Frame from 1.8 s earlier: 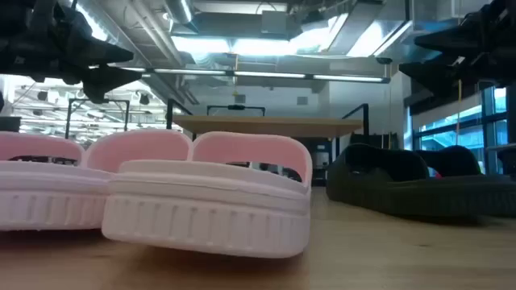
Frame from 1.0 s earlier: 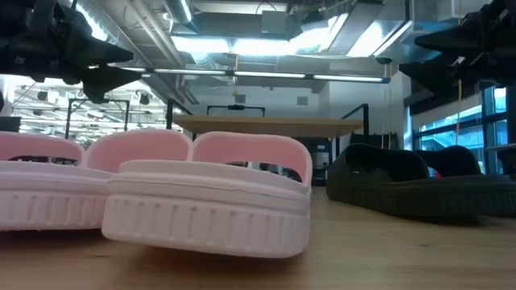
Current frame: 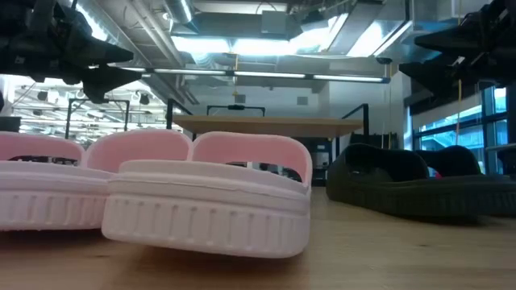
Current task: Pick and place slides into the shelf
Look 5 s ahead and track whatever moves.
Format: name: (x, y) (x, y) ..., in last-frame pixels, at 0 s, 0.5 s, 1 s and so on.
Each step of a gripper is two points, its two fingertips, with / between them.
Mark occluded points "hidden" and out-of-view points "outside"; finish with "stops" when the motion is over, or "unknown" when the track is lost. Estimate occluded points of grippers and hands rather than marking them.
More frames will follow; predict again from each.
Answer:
robot's left gripper: (141, 76)/(133, 59) (141, 76)/(133, 59) (141, 76)/(133, 59) (141, 76)/(133, 59) (141, 76)/(133, 59) (141, 75)/(133, 60) (142, 67)/(134, 57) (140, 54)/(128, 43) (140, 54)/(129, 43) (141, 59)/(130, 49) (142, 65)/(136, 57)
robot's right gripper: (414, 42)/(399, 66) (414, 42)/(399, 66) (415, 37)/(400, 62) (417, 27)/(401, 52) (417, 28)/(401, 52) (417, 27)/(401, 51) (408, 13)/(400, 30) (379, 2)/(374, 17) (351, 32)/(347, 40) (350, 63)/(344, 64) (398, 93)/(387, 91)

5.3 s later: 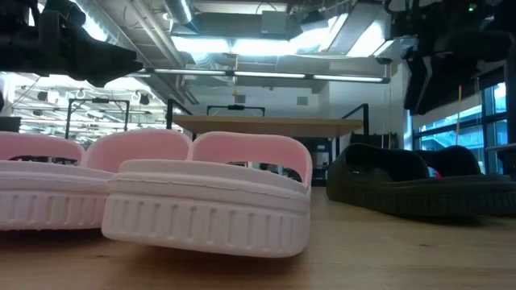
pink slide sandal: (210, 196) (210, 196) (210, 196) (210, 196) (210, 196) (210, 196) (210, 196) (210, 196) (215, 195) (242, 194) (270, 193)
robot's left gripper: (142, 66)/(137, 58) (143, 51)/(137, 46) (170, 22)/(157, 18) (175, 29)/(149, 23) (184, 39)/(168, 35) (198, 44)/(192, 41) (203, 41)/(198, 34) (185, 17)/(174, 6) (180, 16)/(168, 8) (175, 21)/(163, 12) (174, 22)/(162, 13)
robot's right gripper: (420, 114)/(407, 110) (421, 142)/(405, 132) (379, 106)/(366, 101) (364, 92)/(348, 88) (335, 95)/(324, 87) (289, 78)/(282, 73) (278, 58)/(274, 62) (291, 12)/(279, 21) (231, 61)/(227, 60) (222, 120)/(227, 100) (263, 159)/(265, 131)

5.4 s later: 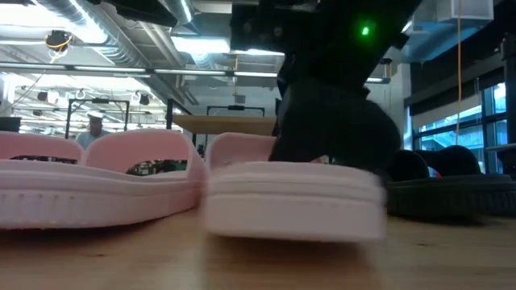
pink slide sandal: (292, 192) (318, 151) (321, 81) (291, 28) (287, 76) (286, 104) stops
robot's right gripper: (270, 172)/(271, 154) (268, 162)/(268, 162) (279, 69)/(279, 69) (288, 33)/(288, 33) (292, 81)/(292, 81) (285, 110)/(285, 110) (286, 115)/(287, 113) (285, 118)/(288, 111) (284, 111)/(288, 103) (284, 97)/(287, 91) (286, 98)/(290, 92)

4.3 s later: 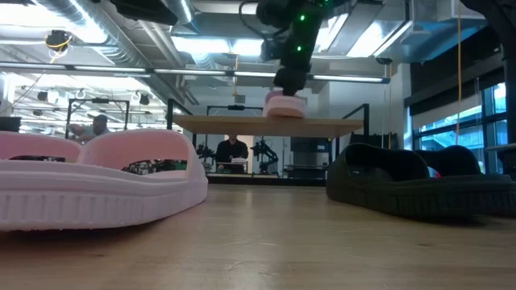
pink slide sandal: (102, 184) (102, 184) (102, 184) (102, 184) (102, 184) (102, 184) (102, 184) (103, 182) (106, 179) (108, 178) (139, 71)
robot's left gripper: (174, 21)/(162, 12) (171, 22)/(157, 9) (171, 21)/(157, 8) (165, 14)/outside outside (159, 43)/(137, 45) (167, 87)/(153, 97) (169, 140)/(158, 159) (164, 147)/(159, 161) (160, 152)/(160, 153) (176, 55)/(176, 55)
robot's right gripper: (285, 101)/(288, 93) (286, 97)/(289, 91) (285, 89)/(288, 83) (286, 25)/(286, 30) outside/(300, 3) (304, 14)/(300, 23) (304, 13)/(301, 23) (305, 14)/(302, 24) (308, 18)/(304, 27) (308, 19)/(304, 28) (311, 23)/(306, 31)

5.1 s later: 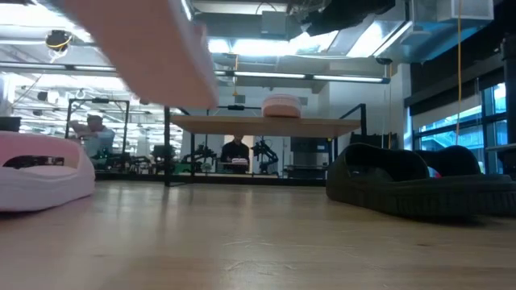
pink slide sandal: (147, 44) (199, 55) (226, 69) (233, 84) (235, 92) (240, 99) (243, 104) stops
robot's left gripper: (184, 33)/(184, 34) (214, 37)/(214, 37) (240, 61)/(240, 61) (241, 78)/(241, 78) (241, 88)/(241, 89) (244, 95)/(244, 95) (249, 101)/(249, 102) (249, 100)/(250, 103) stops
robot's right gripper: (315, 25)/(309, 32) (321, 27)/(315, 33) (323, 49)/(317, 51) (349, 32)/(343, 38) (363, 17)/(356, 24) (363, 18)/(356, 25) (363, 20)/(356, 27) stops

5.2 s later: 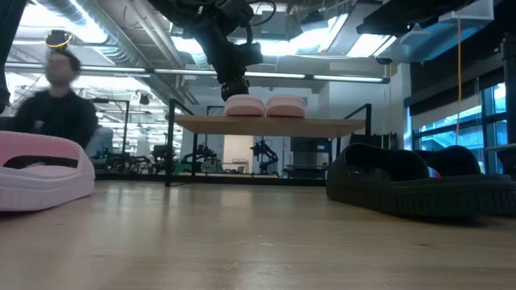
robot's left gripper: (248, 96)/(249, 105) (249, 91)/(251, 103) (242, 81)/(244, 91) (256, 13)/outside (218, 5)/outside (188, 1)/outside (181, 9)/outside (181, 16)/outside (179, 15)/outside (177, 12)/outside (176, 13)/outside
robot's right gripper: (364, 22)/(357, 29) (364, 22)/(357, 29) (365, 23)/(358, 31) (373, 18)/(362, 29) (377, 56)/(370, 59) (387, 76)/(378, 76) (423, 102)/(412, 99) (429, 126)/(415, 120) (437, 141)/(422, 132) (428, 155)/(413, 145) (437, 172)/(424, 159)

